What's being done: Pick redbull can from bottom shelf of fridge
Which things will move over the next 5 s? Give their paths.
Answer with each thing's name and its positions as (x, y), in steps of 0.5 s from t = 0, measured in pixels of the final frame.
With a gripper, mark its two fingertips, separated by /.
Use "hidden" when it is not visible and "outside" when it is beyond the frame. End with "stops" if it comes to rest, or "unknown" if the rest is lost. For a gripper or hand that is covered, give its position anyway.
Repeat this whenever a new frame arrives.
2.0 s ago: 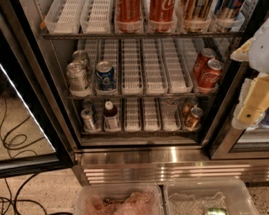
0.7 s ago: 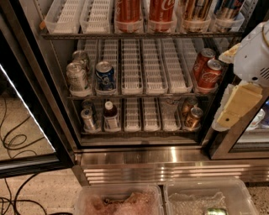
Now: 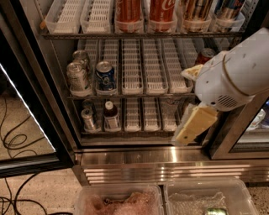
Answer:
robot gripper with yellow fingers: (176, 144)/(182, 73) (147, 153)/(150, 83) (134, 155)/(141, 86) (129, 153)/(143, 85) (129, 153)/(145, 86) (117, 149)/(141, 85) (100, 144)/(136, 88) (100, 146)/(139, 95) (100, 147)/(142, 102) (91, 155)/(132, 111) (90, 156)/(129, 113)

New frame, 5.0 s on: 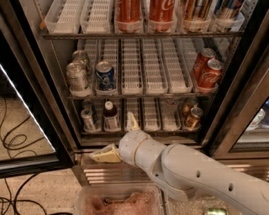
robot gripper with yellow fingers: (90, 156)/(129, 113) (87, 160)/(126, 117) (85, 165)/(123, 122) (81, 167)/(117, 124) (75, 163)/(109, 121) (72, 163)/(105, 122) (73, 160)/(103, 120) (78, 161)/(104, 121) (84, 161)/(106, 121) (82, 161)/(105, 121) (76, 160)/(104, 123)

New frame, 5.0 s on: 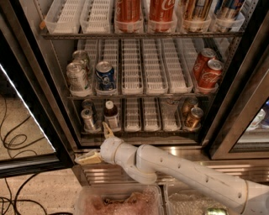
silver and blue Red Bull can: (89, 119) (89, 119) (89, 119) (89, 119) (89, 119) (89, 119) (89, 119) (88, 120) (86, 121) stops
silver and blue Red Bull can: (90, 110) (90, 110) (90, 110) (90, 110) (90, 110) (90, 110) (88, 109) (87, 109) (85, 110) stops
robot gripper with yellow fingers: (76, 160)/(104, 123) (75, 159)/(103, 122) (74, 157)/(103, 121) (74, 154)/(101, 118) (73, 148)/(99, 113) (72, 146)/(98, 112) (70, 144)/(96, 110) (71, 141)/(94, 111) (74, 133)/(89, 112) (76, 127)/(85, 113) (77, 126)/(87, 113)

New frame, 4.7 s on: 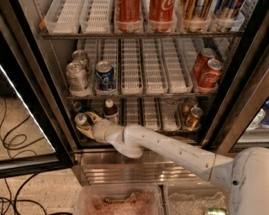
silver and blue Red Bull can: (84, 122) (85, 122) (85, 121) (83, 119) (82, 118) (81, 119) (80, 121) (81, 124) (86, 131) (90, 139) (92, 155)
silver and blue Red Bull can: (83, 110) (83, 110) (86, 112) (90, 115) (94, 118) stops
robot gripper with yellow fingers: (76, 127)/(85, 113) (77, 126)/(88, 113) (77, 124)/(88, 111) (76, 123)/(88, 110) (74, 121)/(87, 108) (73, 124)/(85, 110) (71, 126)/(82, 112) (71, 131)/(83, 116) (77, 138)/(89, 123) (81, 147)/(93, 131) (82, 164)/(96, 146)

